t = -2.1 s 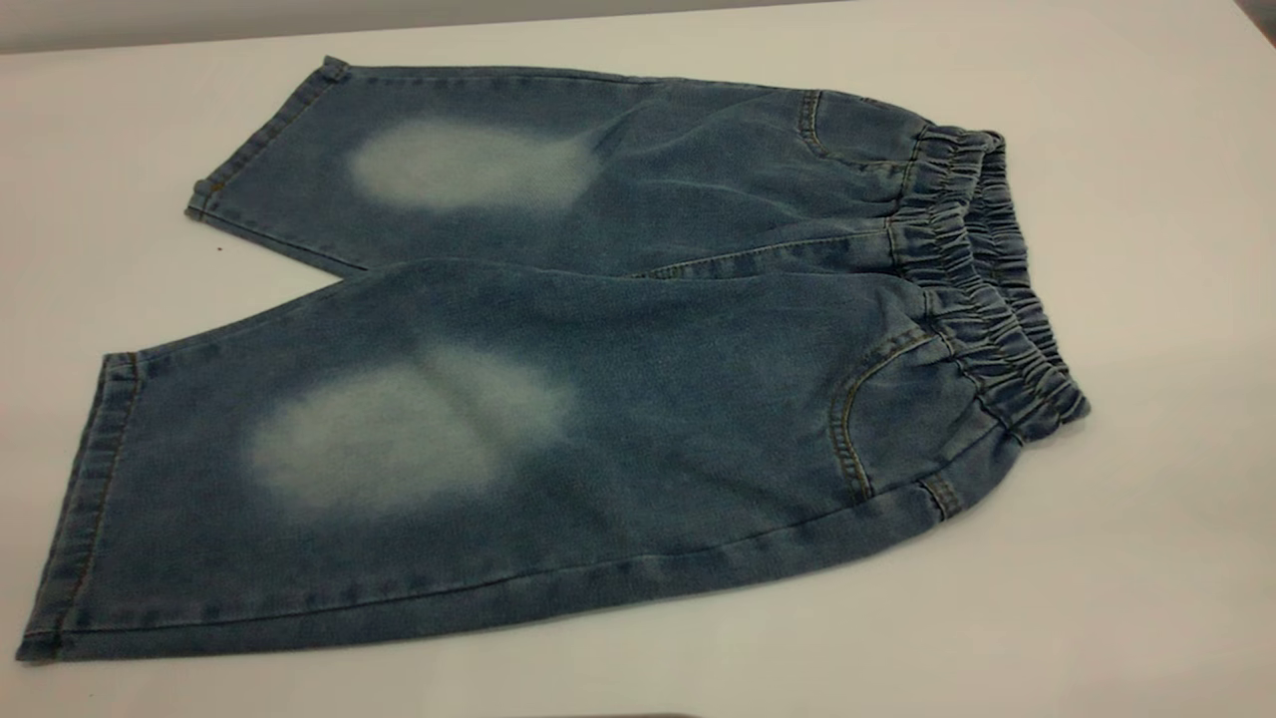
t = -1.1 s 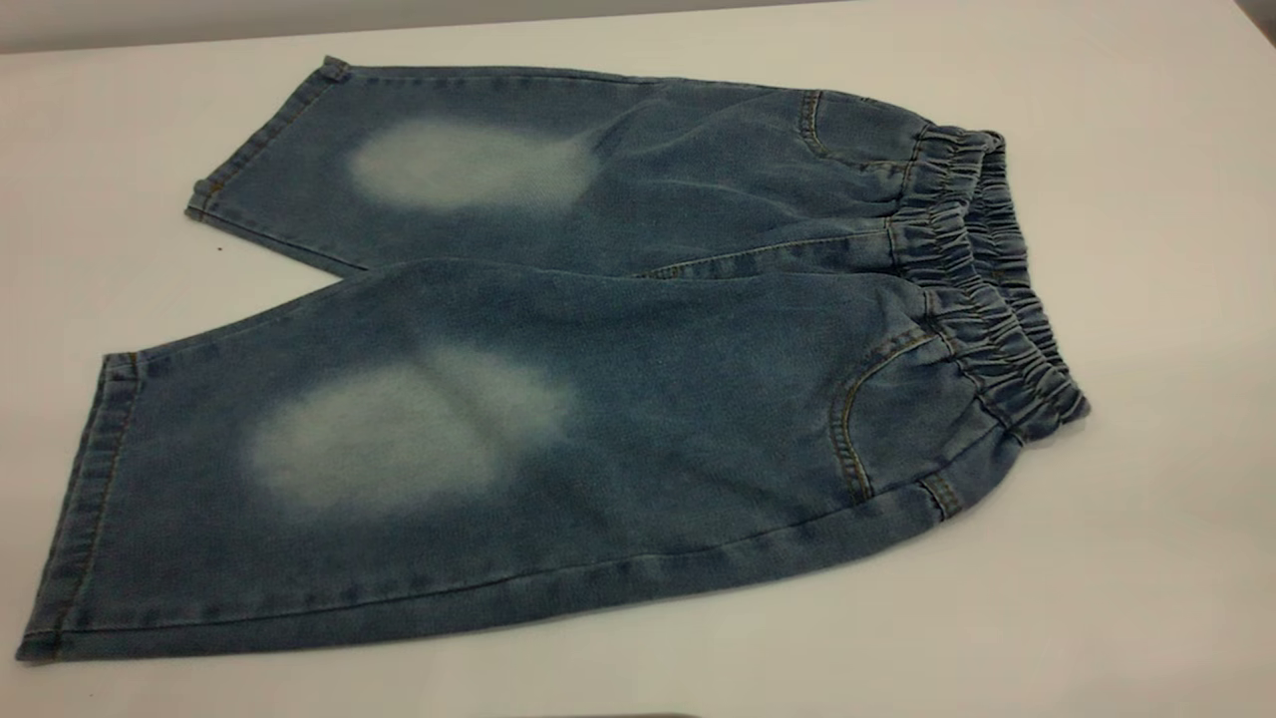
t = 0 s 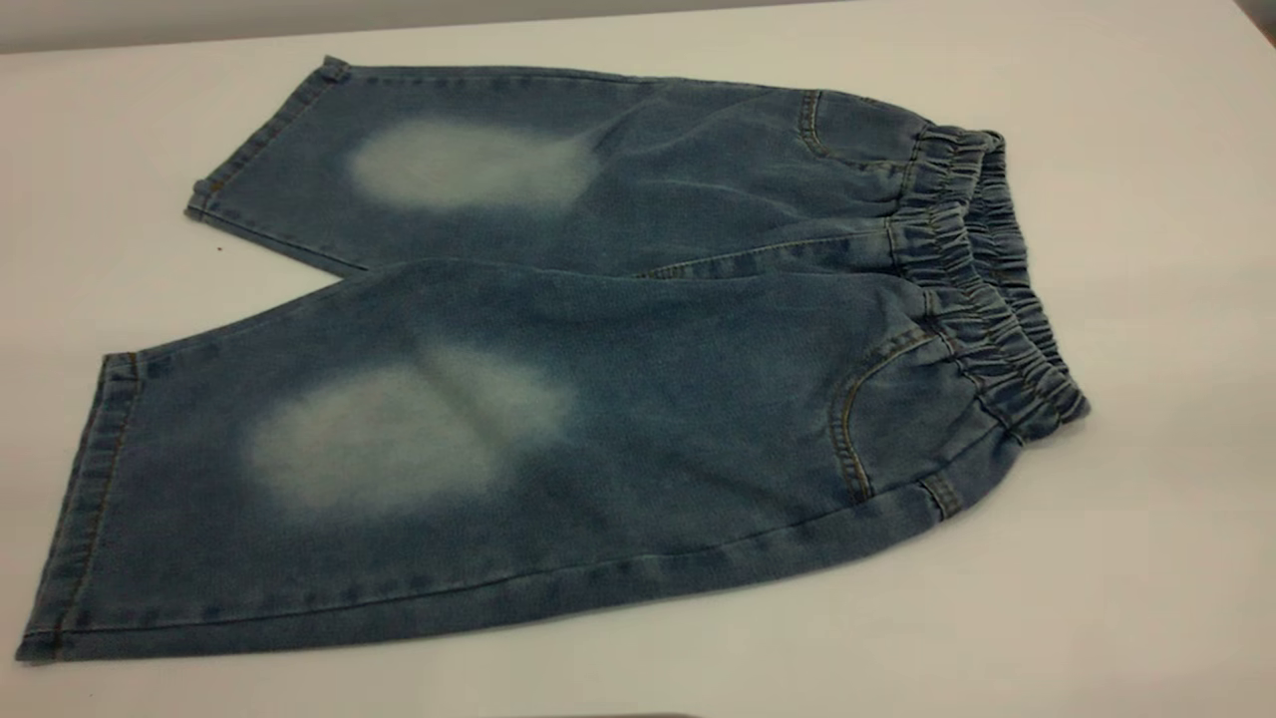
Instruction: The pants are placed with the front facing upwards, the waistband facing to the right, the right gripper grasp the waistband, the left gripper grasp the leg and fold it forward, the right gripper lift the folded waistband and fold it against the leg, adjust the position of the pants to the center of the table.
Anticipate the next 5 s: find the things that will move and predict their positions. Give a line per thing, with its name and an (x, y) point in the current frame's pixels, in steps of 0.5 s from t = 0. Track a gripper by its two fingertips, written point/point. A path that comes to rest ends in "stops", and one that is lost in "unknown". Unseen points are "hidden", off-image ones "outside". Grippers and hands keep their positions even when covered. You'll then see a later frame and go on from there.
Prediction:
robot's left gripper: outside outside outside outside/(45, 177) outside/(52, 177) outside/(53, 176) outside/(52, 168) outside/(52, 165) outside/(52, 165) outside/(53, 200) outside/(4, 490)
robot's right gripper: outside outside (1099, 323)/(1199, 365) (973, 381)/(1055, 425) (991, 415)/(1069, 457) (982, 402)/(1059, 440) (964, 386)/(1033, 416) (960, 366)/(1026, 396) (944, 353)/(1006, 383) (961, 362)/(990, 376) (974, 369)/(978, 371)

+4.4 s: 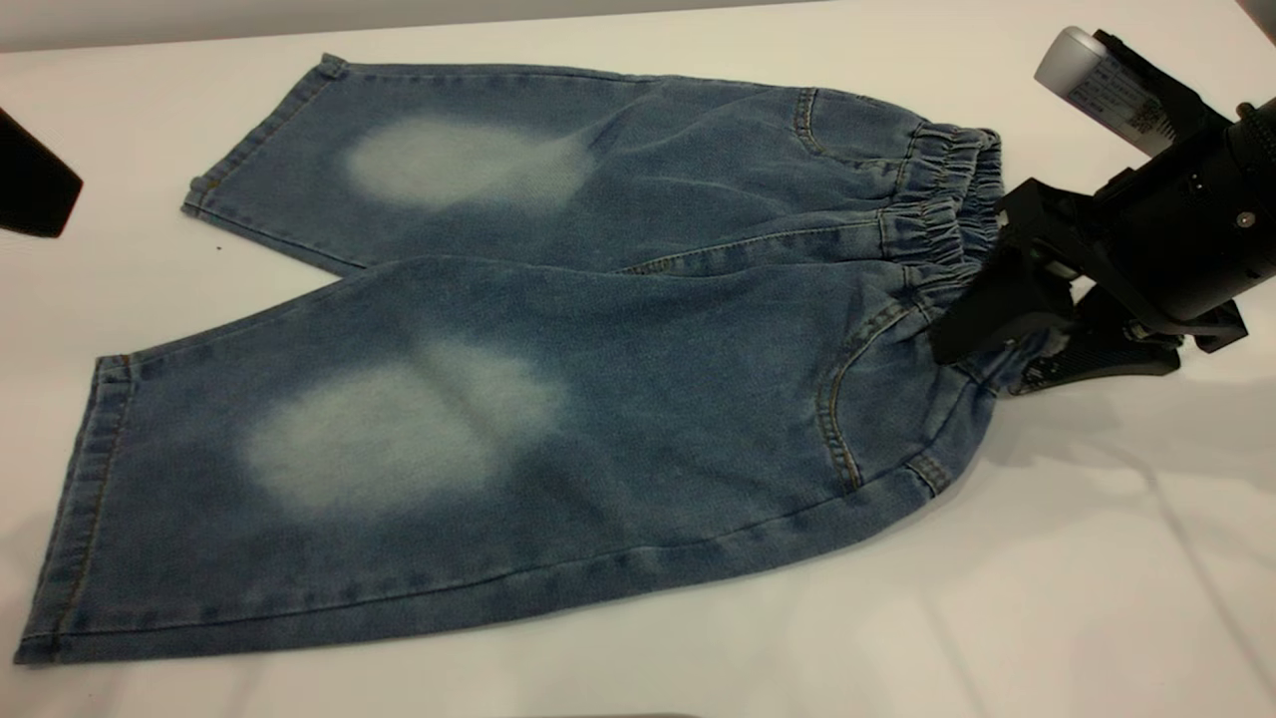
blue denim pants: (530, 355) (528, 355) (528, 354) (527, 353) (526, 353) (529, 353) (553, 334) (588, 304) (622, 274) (647, 272) (669, 276)
robot's left gripper: outside/(52, 171) outside/(22, 435) outside/(24, 598) (36, 575)/(77, 635) (60, 597)/(98, 655) (92, 602)/(97, 610) (8, 473)/(13, 481) outside outside outside (268, 28)/(275, 32)
robot's right gripper: (953, 359)/(997, 380) (974, 369)/(978, 371) (971, 361)/(976, 363) (968, 358)/(974, 361) (967, 358)/(974, 361) (960, 358)/(967, 362) (946, 398)/(953, 403) (1038, 394)/(1046, 401) (1045, 241)/(1052, 253) (1043, 272)/(1049, 285) (1026, 263)/(1030, 275)

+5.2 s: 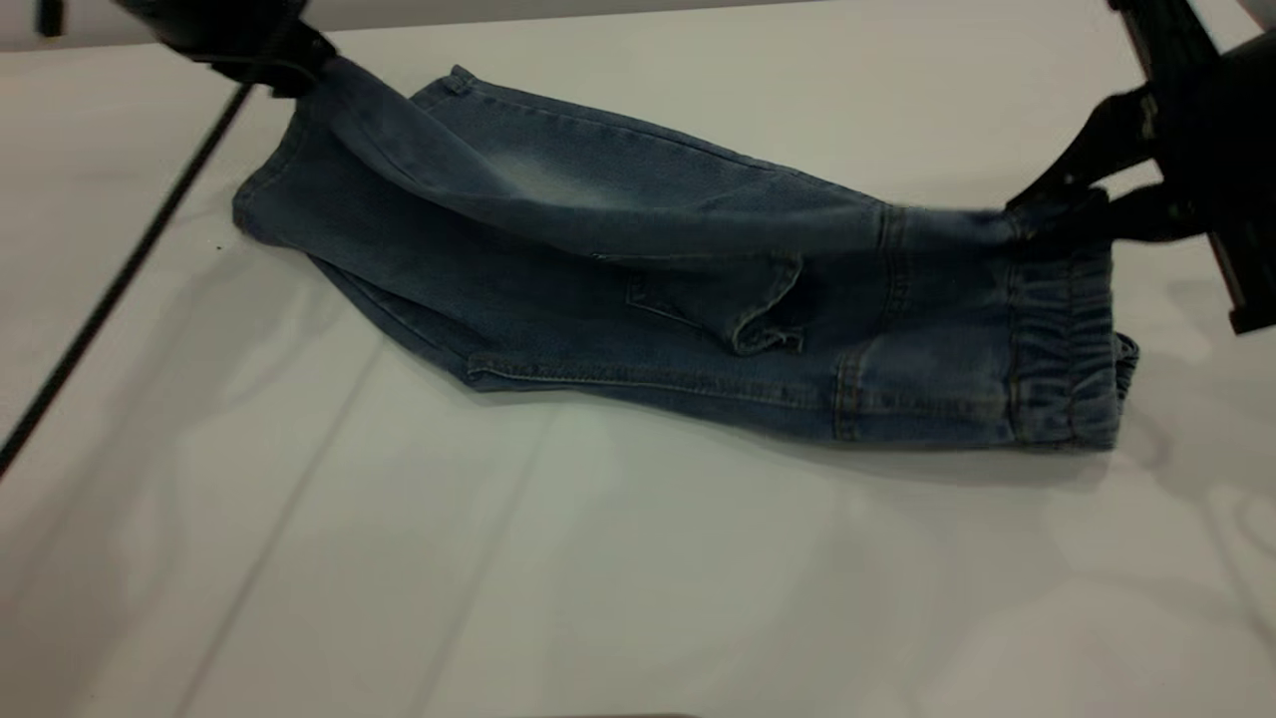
blue denim pants: (678, 277) (738, 256) (758, 259) (756, 256) (754, 253) (754, 253) (754, 253) (758, 250) (755, 238) (744, 221) (733, 204)
robot's left gripper: (323, 27)/(330, 31) (392, 57)/(401, 61) (425, 60)/(458, 73) (420, 57)/(464, 63) (412, 31)/(458, 30) outside outside outside (586, 59)/(631, 73) (781, 228)/(828, 250) (795, 164)/(843, 184)
robot's right gripper: (1037, 222)/(1042, 234) (1136, 196)/(1139, 209) (1145, 236)/(1150, 253) (1155, 224)/(1170, 281) (1098, 191)/(1122, 258) (1019, 196)/(1069, 300) (1089, 302)/(1163, 396) (1102, 317)/(1167, 401) (1124, 309)/(1131, 318) outside outside

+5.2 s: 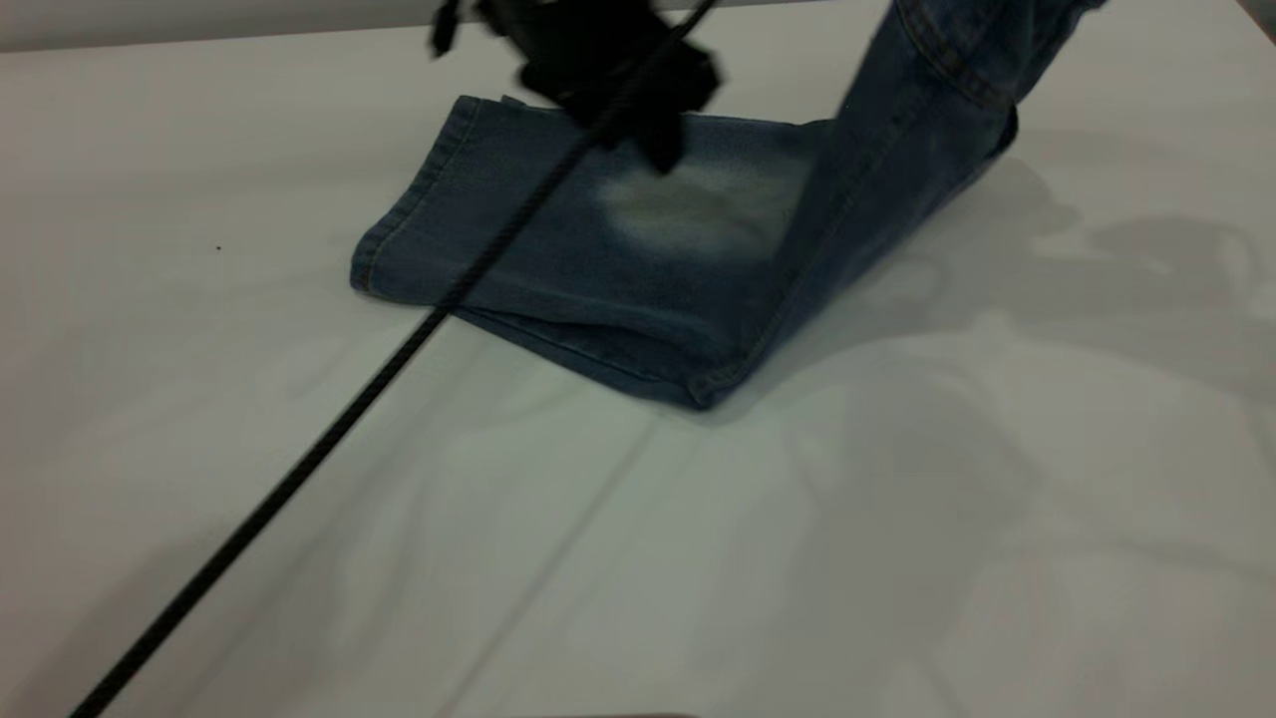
blue denim pants: (728, 195) (668, 193) (644, 195) (623, 210) (598, 227) (578, 236) (567, 239) (562, 241) (562, 241) (562, 246) (581, 261)
robot's left gripper: (671, 105)/(716, 124) (592, 205)/(634, 223) (579, 113)/(622, 132) outside outside outside outside outside outside outside outside
robot's right gripper: outside outside outside outside (488, 8)/(498, 11) (464, 72)/(497, 78) (366, 48)/(454, 71) (378, 90)/(476, 106) (393, 155)/(466, 202) (435, 264)/(491, 310) (483, 311)/(550, 336)

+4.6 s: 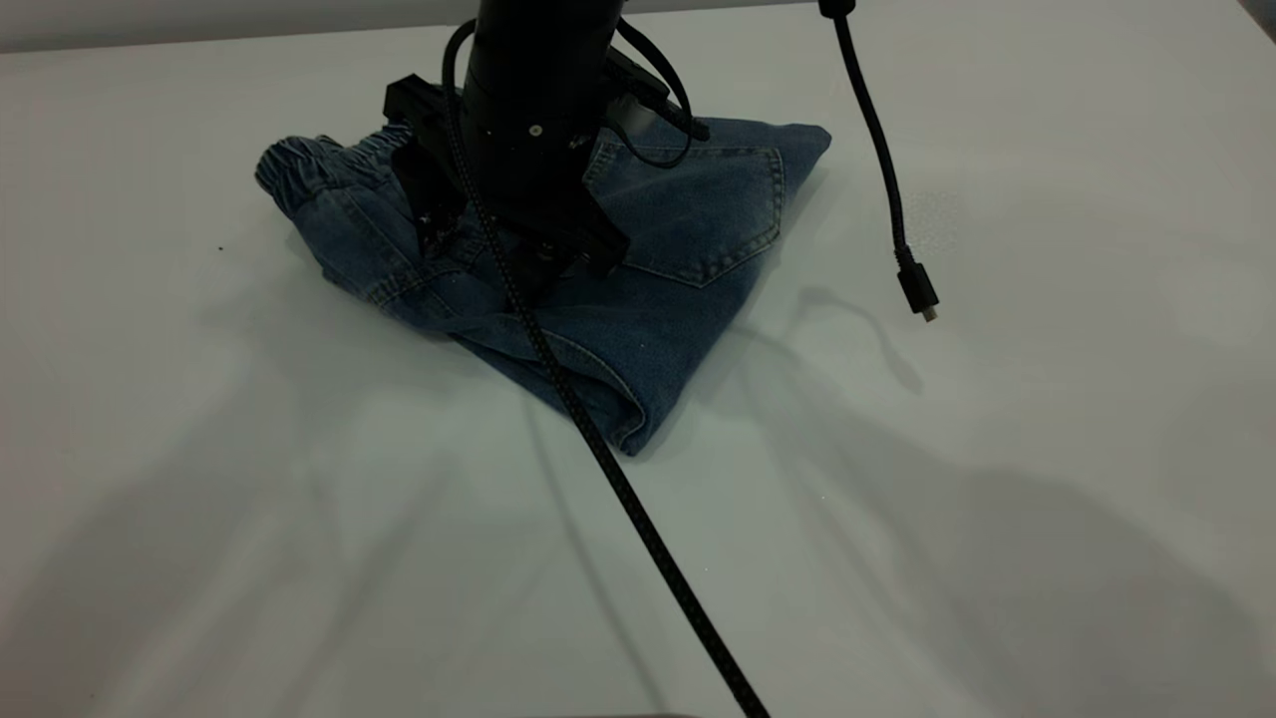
blue denim pants: (562, 247) (585, 264) (608, 269) stops
robot's right gripper: (439, 267)/(496, 312) (496, 324)/(566, 343) (558, 372)/(630, 354) (458, 136)/(540, 108) outside outside outside outside outside outside outside

